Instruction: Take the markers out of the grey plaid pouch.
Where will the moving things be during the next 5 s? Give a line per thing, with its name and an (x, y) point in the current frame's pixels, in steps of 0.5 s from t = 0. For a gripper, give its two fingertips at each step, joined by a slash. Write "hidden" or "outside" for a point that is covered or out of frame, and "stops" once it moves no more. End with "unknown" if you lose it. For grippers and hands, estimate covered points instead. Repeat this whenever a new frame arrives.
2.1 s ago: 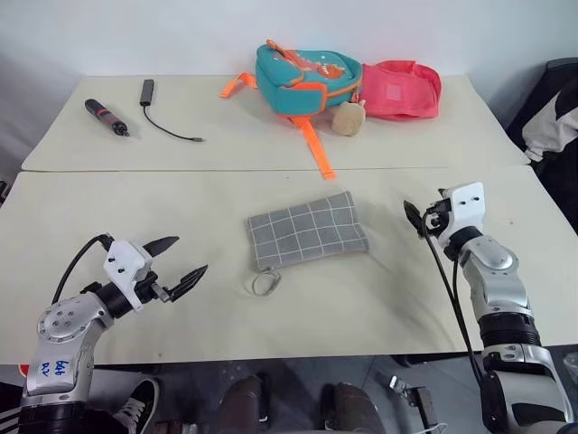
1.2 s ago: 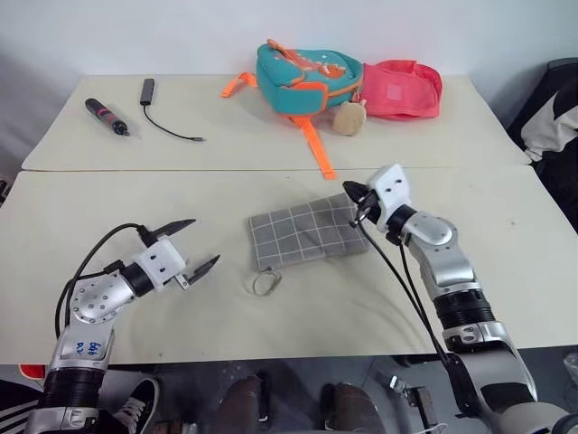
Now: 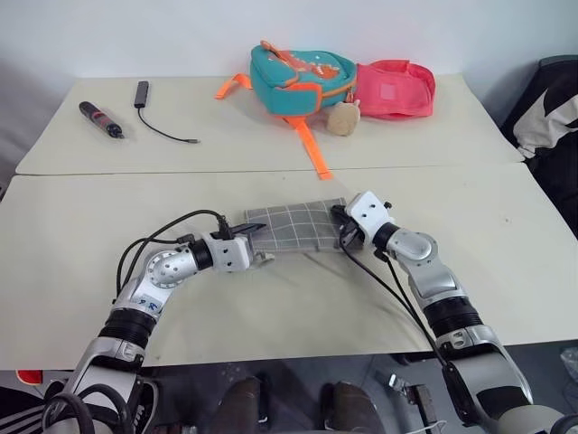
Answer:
grey plaid pouch: (301, 227) (304, 225) (303, 214) (312, 214) (310, 216) (298, 214) (292, 212) (301, 215) (314, 220) (327, 224) (331, 228)
left gripper: (266, 225)/(266, 249) (268, 229)/(266, 237) (273, 222)/(270, 229) (281, 222)/(277, 230) (279, 223)/(275, 229) (265, 221)/(262, 227) (254, 221)/(254, 225) (258, 223)/(260, 227) (268, 226)/(271, 231) (284, 233)/(289, 239) (289, 235)/(294, 240)
right gripper: (331, 212)/(334, 206) (335, 199)/(352, 183) (307, 304)/(322, 275) (263, 273)/(285, 252) (286, 265)/(291, 257) (342, 240)/(343, 237) (374, 234)/(380, 227) (343, 233)/(349, 226) (287, 222)/(290, 220) (304, 225)/(305, 221) (308, 234)/(309, 226)

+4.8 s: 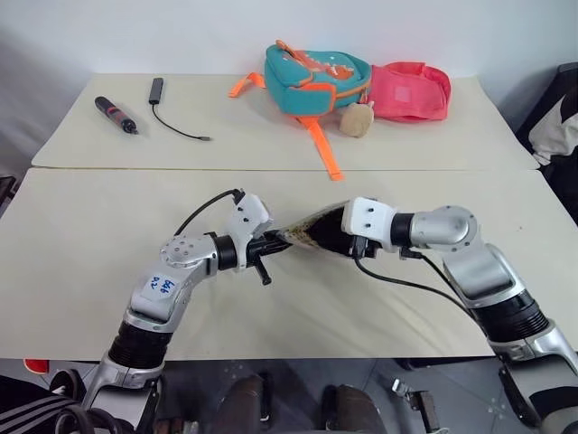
grey plaid pouch: (331, 228) (332, 228) (341, 237) (344, 247) (343, 244) (337, 229) (336, 214) (324, 203) (299, 188) (301, 188) (308, 197)
black marker with red cap: hidden hidden hidden hidden hidden hidden (341, 223) (349, 194) (411, 205) (415, 228) (413, 236)
left gripper: (289, 237)/(294, 242) (290, 231)/(294, 236) (310, 249)/(313, 252) (312, 262)/(315, 265) (312, 259)/(314, 263) (306, 242)/(308, 245) (301, 228)/(304, 230) (288, 216)/(290, 218) (266, 207)/(268, 209) (267, 207)/(270, 209) (278, 215)/(280, 217)
right gripper: (306, 233)/(308, 227) (310, 236)/(312, 225) (323, 245)/(329, 229) (327, 256)/(332, 242) (325, 257)/(329, 249) (322, 239)/(325, 234) (322, 227)/(326, 220) (328, 198)/(329, 188) (398, 209)/(401, 199) (404, 239)/(415, 220) (360, 225)/(368, 201)

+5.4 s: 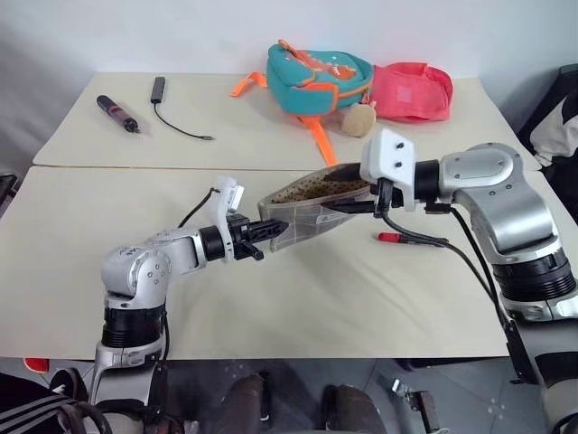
grey plaid pouch: (313, 205) (322, 217) (324, 223) (325, 225) (326, 228) (327, 229) (327, 230) (325, 226) (318, 209) (285, 174) (291, 190)
green highlighter: hidden hidden hidden hidden hidden hidden hidden hidden (334, 159) (415, 191) (392, 224)
left gripper: (286, 222)/(289, 225) (290, 232)/(293, 235) (291, 234)/(294, 238) (293, 235)/(297, 238) (296, 239)/(299, 242) (296, 241)/(300, 244) (297, 242)/(300, 245) (294, 238)/(297, 241) (285, 224)/(289, 227) (254, 193)/(256, 196) (256, 206)/(258, 209)
right gripper: (320, 204)/(323, 178) (326, 200)/(328, 175) (330, 213)/(330, 193) (321, 232)/(324, 214) (314, 240)/(318, 224) (312, 241)/(316, 228) (312, 241)/(315, 232) (319, 227)/(321, 217) (325, 172)/(330, 154) (407, 197)/(415, 185) (386, 230)/(394, 204)

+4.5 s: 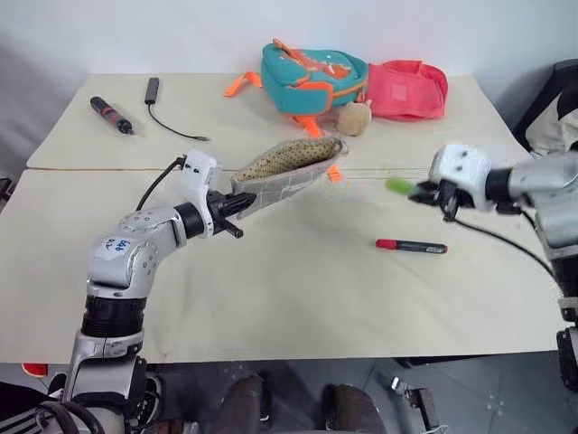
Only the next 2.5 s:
grey plaid pouch: (285, 174) (291, 190) (201, 182) (178, 187) (172, 194) (170, 197)
green highlighter: (415, 191) (392, 224) stops
left gripper: (254, 193)/(256, 196) (256, 206)/(258, 209) (172, 193)/(176, 197) (148, 203)/(164, 213) (140, 218)/(170, 236) (146, 231)/(182, 252)
right gripper: (407, 197)/(415, 185) (386, 230)/(394, 204) (322, 234)/(334, 208) (342, 223)/(359, 201) (383, 208)/(406, 190) (415, 192)/(443, 181)

